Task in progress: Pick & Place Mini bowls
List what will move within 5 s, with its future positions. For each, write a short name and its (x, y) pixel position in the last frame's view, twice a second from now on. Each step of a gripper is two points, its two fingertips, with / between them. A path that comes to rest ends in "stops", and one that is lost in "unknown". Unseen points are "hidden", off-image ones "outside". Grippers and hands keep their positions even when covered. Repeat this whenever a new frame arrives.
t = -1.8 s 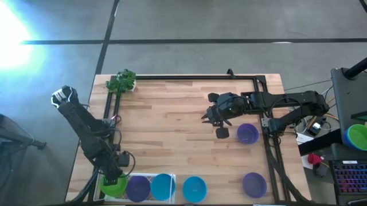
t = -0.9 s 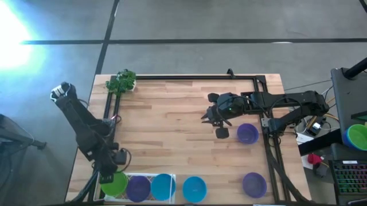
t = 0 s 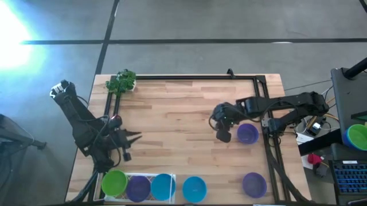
robot's right gripper: (215, 128)/(216, 126) (228, 130)/(229, 129) (234, 130)/(236, 129) (237, 133)/(239, 132) (235, 133)/(236, 133) (234, 133)/(236, 133) (236, 131)/(238, 130) (239, 132)/(241, 131) (238, 133)/(240, 133) stops

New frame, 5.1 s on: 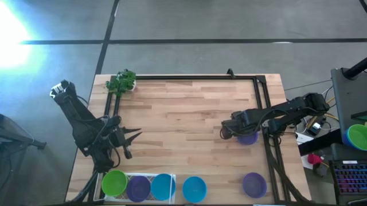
purple mini bowl: (247, 134) (247, 134) (248, 134) (247, 130) (238, 124) (224, 117) (210, 112) (194, 116) (193, 121) stops
robot's right gripper: (236, 133)/(237, 133) (236, 133)/(238, 133) (234, 134)/(236, 134) (235, 133)/(236, 132) (228, 129)/(228, 129) (217, 124)/(217, 124) (206, 121)/(206, 121) (192, 127)/(192, 127) (193, 133)/(193, 133) (193, 134)/(193, 133) (193, 135)/(193, 132)

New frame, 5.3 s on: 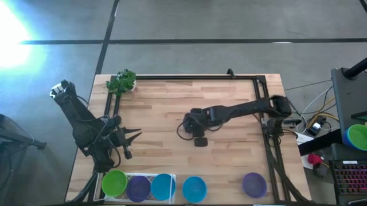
robot's left gripper: (141, 130)/(142, 132) (145, 118)/(147, 120) (164, 109)/(165, 111) (174, 112)/(175, 113) (181, 115)/(182, 116) (180, 115)/(182, 116) (181, 116)/(183, 117) (183, 117)/(184, 118) (184, 118)/(185, 119) stops
robot's right gripper: (192, 133)/(192, 130) (194, 126)/(194, 123) (203, 122)/(202, 119) (208, 121)/(208, 119) stops

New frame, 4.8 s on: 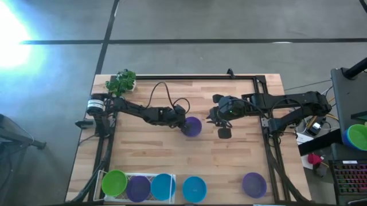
purple mini bowl: (192, 127) (187, 126) (177, 126) (163, 131) (152, 134) (147, 138) (143, 148) (138, 161) (138, 168) (137, 178) (137, 186)
robot's left gripper: (185, 120)/(185, 120) (182, 118)/(182, 118) (173, 116)/(173, 116) (160, 120)/(160, 120) (149, 122)/(149, 122) (148, 126)/(148, 126) (146, 136)/(146, 136) (145, 148)/(145, 148) (145, 156)/(145, 156) (145, 165)/(145, 165) (144, 175)/(144, 175)

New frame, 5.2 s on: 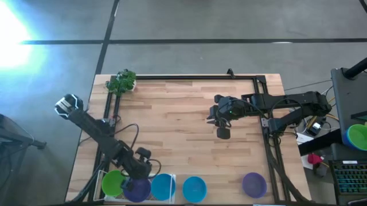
robot's left gripper: (144, 177)/(144, 177) (143, 176)/(143, 176) (144, 176)/(143, 177) (144, 175)/(143, 178) (144, 175)/(143, 178) (143, 175)/(142, 178) (153, 158)/(152, 161) (152, 139)/(152, 142) (153, 140)/(154, 143) stops
robot's right gripper: (207, 122)/(207, 120) (207, 123)/(207, 120) (207, 122)/(207, 120) (207, 122)/(207, 120) (207, 123)/(207, 120) (207, 122)/(207, 120) (208, 129)/(208, 126) (207, 151)/(206, 149) (199, 163)/(198, 161) (198, 175)/(197, 173) (195, 178)/(194, 176)

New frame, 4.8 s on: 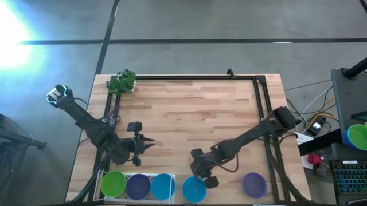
blue mini bowl: (194, 189) (195, 189) (199, 187) (200, 184) (196, 162) (193, 153) (190, 148) (186, 142) stops
robot's left gripper: (155, 140)/(155, 143) (155, 140)/(155, 143) (155, 140)/(155, 143) (155, 140)/(155, 144) (155, 141)/(155, 144) (155, 140)/(155, 143) (155, 140)/(155, 143) (155, 140)/(155, 143) (155, 140)/(155, 143) (156, 137)/(156, 140) (165, 129)/(165, 132)
robot's right gripper: (195, 177)/(195, 175) (195, 178)/(195, 176) (195, 178)/(195, 176) (194, 175)/(194, 175) (193, 154)/(193, 153) (187, 132)/(187, 132) (185, 131)/(185, 131) (185, 132)/(185, 132) (184, 133)/(184, 130) (183, 128)/(183, 125) (195, 125)/(194, 122)

